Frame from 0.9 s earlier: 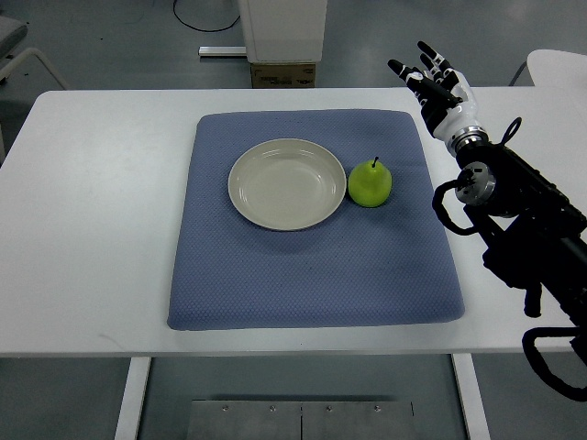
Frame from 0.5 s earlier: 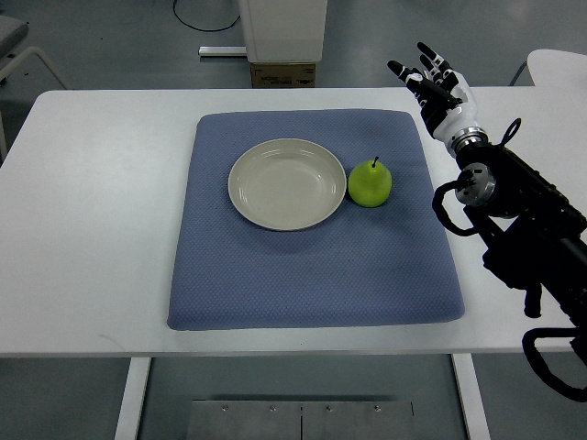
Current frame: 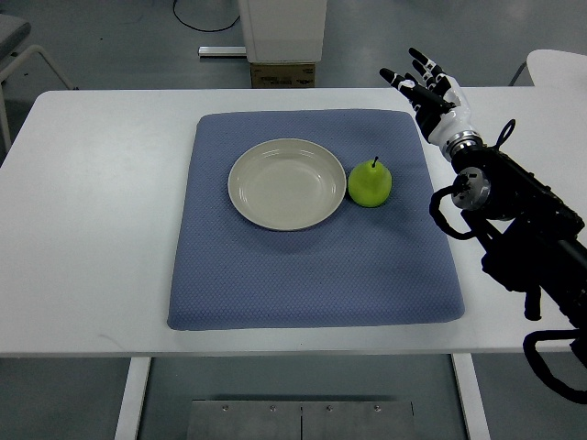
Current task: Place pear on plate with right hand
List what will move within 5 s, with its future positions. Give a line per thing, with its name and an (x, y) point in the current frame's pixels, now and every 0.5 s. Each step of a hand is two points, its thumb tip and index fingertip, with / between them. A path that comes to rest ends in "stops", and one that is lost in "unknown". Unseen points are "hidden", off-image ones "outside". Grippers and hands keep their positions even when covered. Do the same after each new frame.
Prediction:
right robot hand: (382, 71)/(410, 49) (380, 69)/(409, 48) (378, 74)/(405, 53) (376, 82)/(402, 55) (374, 91)/(399, 56) (375, 104)/(397, 58) (376, 127)/(393, 70) (357, 153)/(370, 94) (347, 175)/(357, 116) (347, 194)/(356, 137) (348, 198)/(355, 147)

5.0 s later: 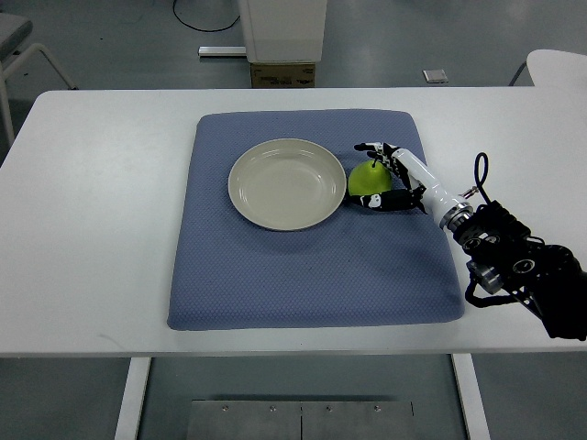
green pear: (370, 183) (370, 183) (368, 157) (326, 120) (310, 129) (306, 150) (305, 163) (297, 170) stops
right robot hand: (348, 198)/(355, 147) (352, 200)/(357, 154) (349, 173)/(359, 130) (308, 140)/(316, 94) (292, 149)/(299, 103) (288, 167)/(295, 123) (287, 182)/(293, 138) (289, 195)/(293, 139) (290, 186)/(295, 127) (297, 154)/(310, 97) (352, 127)/(378, 88)

